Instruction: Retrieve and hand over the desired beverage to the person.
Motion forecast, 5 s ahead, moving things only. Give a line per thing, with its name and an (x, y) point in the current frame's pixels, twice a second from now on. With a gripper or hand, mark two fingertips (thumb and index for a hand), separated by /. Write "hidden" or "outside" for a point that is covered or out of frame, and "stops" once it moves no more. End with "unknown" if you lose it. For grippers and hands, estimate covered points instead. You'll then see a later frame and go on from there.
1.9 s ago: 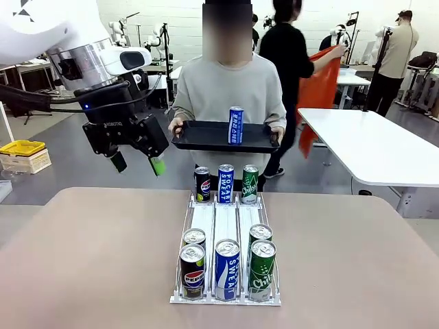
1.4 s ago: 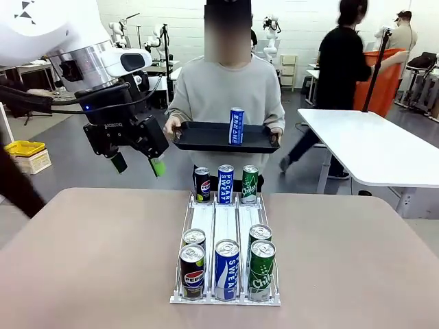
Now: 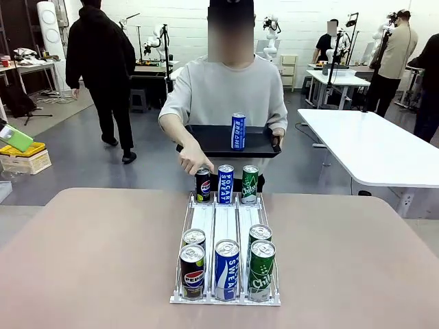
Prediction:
black Pepsi can: (202, 185) (202, 166) (201, 146) (200, 123) (200, 114) (203, 134) (204, 164) (202, 184) stops
hand on the left: (204, 166)/(213, 171) (202, 147)/(212, 152) (200, 129)/(211, 134) (198, 104)/(210, 109) (198, 94)/(210, 100) (200, 114)/(212, 121) (202, 146)/(213, 152) (202, 165)/(212, 171) (188, 155)/(192, 163) (170, 135)/(167, 146) (172, 135)/(174, 145)
robot's left gripper: (28, 146)/(24, 141) (26, 147)/(21, 142) (26, 147)/(22, 142) (26, 147)/(22, 142) (26, 147)/(22, 142) (27, 147)/(22, 142) (27, 147)/(22, 142) (27, 147)/(22, 142) (27, 147)/(22, 142) (27, 147)/(22, 142) (76, 189)/(60, 175)

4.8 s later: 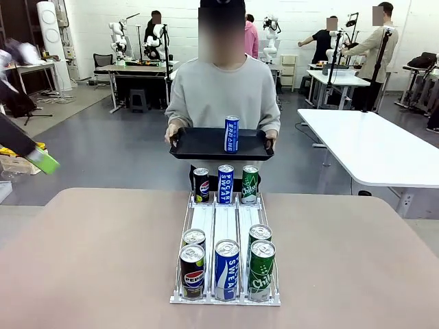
black serving tray: (222, 144) (223, 143) (224, 141) (227, 140) stops
blue Pocari Sweat can: (231, 134) (233, 132) (232, 130) (234, 128) stops
hand on the right: (267, 136)/(269, 147) (268, 134)/(270, 145) (269, 132)/(271, 144) (271, 131)/(274, 142) stops
robot's left gripper: (44, 162)/(35, 153) (126, 215)/(96, 201) (183, 216)/(140, 212) (195, 217)/(153, 216) (196, 217)/(154, 216) (197, 225)/(155, 223) (201, 235)/(159, 236) (213, 250)/(172, 248) (213, 250)/(174, 246) (212, 248)/(174, 243) (209, 250)/(170, 246)

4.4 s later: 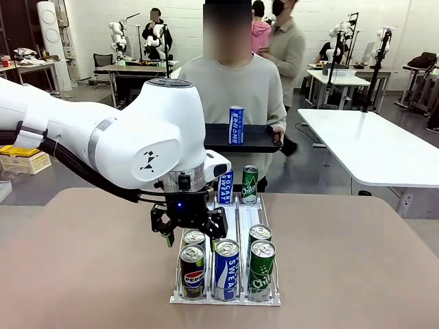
black Pepsi can: (193, 271) (193, 271) (193, 271) (193, 271) (193, 271) (192, 271) (190, 271) (190, 268) (178, 237) (178, 162) (184, 149)
black Pepsi can: (195, 254) (195, 254) (195, 254) (195, 254) (195, 254) (195, 254) (195, 254) (195, 254) (197, 269) (193, 271) (193, 271)
robot's left gripper: (213, 248)/(174, 244) (209, 248)/(170, 244) (209, 254)/(170, 251) (209, 257)/(170, 255) (209, 257)/(169, 255) (203, 258)/(175, 257) (198, 261)/(180, 260) (192, 261)/(186, 261) (193, 230)/(166, 228) (191, 147)/(161, 146) (196, 135)/(170, 135)

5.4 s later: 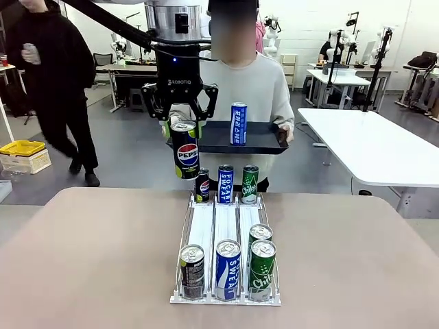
black serving tray: (228, 138) (226, 154) (222, 171) (222, 172) (222, 173) (223, 173) (224, 173) (224, 176) (225, 177) (226, 171) (227, 158)
blue Pocari Sweat can: (238, 124) (239, 141) (236, 158) (236, 158) (237, 159) (238, 159) (239, 158) (239, 163) (240, 164) (241, 158) (241, 145)
black Pepsi can: (185, 150) (185, 151) (184, 151) (185, 154) (185, 151) (188, 147) (190, 156) (190, 164) (191, 165) (193, 159) (195, 147)
hand on the left: (169, 127)/(171, 138) (161, 146)/(166, 156) (151, 159)/(158, 170) (148, 160)/(156, 171) (147, 162)/(155, 173) (149, 161)/(157, 172) (150, 160)/(158, 171) (151, 164)/(159, 176) (152, 164)/(160, 176) (154, 158)/(162, 170) (158, 147)/(165, 159)
hand on the right: (281, 127)/(283, 141) (288, 138)/(289, 158) (290, 154)/(289, 175) (289, 154)/(288, 176) (289, 154)/(289, 177) (292, 155)/(291, 178) (292, 155)/(292, 178) (293, 158)/(292, 182) (295, 158)/(293, 182) (294, 153)/(293, 176) (291, 142)/(290, 162)
robot's left gripper: (197, 137)/(172, 137) (196, 137)/(170, 137) (196, 137)/(170, 137) (196, 137)/(170, 137) (196, 138)/(172, 138) (198, 135)/(177, 135) (200, 143)/(179, 144) (205, 142)/(173, 143) (206, 141)/(173, 142) (208, 136)/(174, 137) (175, 105)/(138, 101)

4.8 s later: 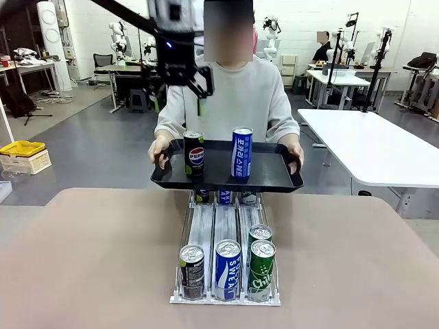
black serving tray: (227, 166) (228, 146) (241, 141) (274, 135) (299, 129) (320, 127) (341, 132) (359, 142) (373, 150) (381, 153) (383, 153)
blue Pocari Sweat can: (241, 153) (240, 134) (252, 127) (288, 120) (314, 115) (329, 114) (344, 120) (361, 129) (376, 136) (384, 139) (385, 140)
black Pepsi can: (194, 154) (198, 135) (211, 130) (256, 126) (296, 123) (327, 123) (353, 129) (374, 138) (389, 146) (397, 149) (397, 150)
hand on the left: (156, 153)/(163, 166) (162, 137)/(169, 148) (176, 134)/(181, 145) (223, 131)/(226, 144) (272, 130)/(275, 142) (318, 133)/(316, 143) (355, 143)/(351, 150) (380, 154)/(380, 162) (395, 163)/(402, 172) (403, 166)/(412, 175) (402, 166)/(410, 176)
hand on the right: (294, 149)/(292, 171) (286, 132)/(287, 149) (286, 126)/(292, 142) (303, 118)/(313, 130) (309, 111)/(319, 119) (311, 109)/(317, 115) (322, 116)/(325, 121) (336, 125)/(340, 130) (352, 131)/(355, 136) (359, 133)/(363, 138) (359, 135)/(362, 139)
robot's left gripper: (198, 114)/(161, 111) (121, 110)/(90, 113) (62, 134)/(29, 137) (68, 137)/(34, 138) (67, 138)/(33, 139) (62, 121)/(37, 121) (65, 134)/(58, 132) (28, 123)/(29, 126) (5, 110)/(12, 115) stops

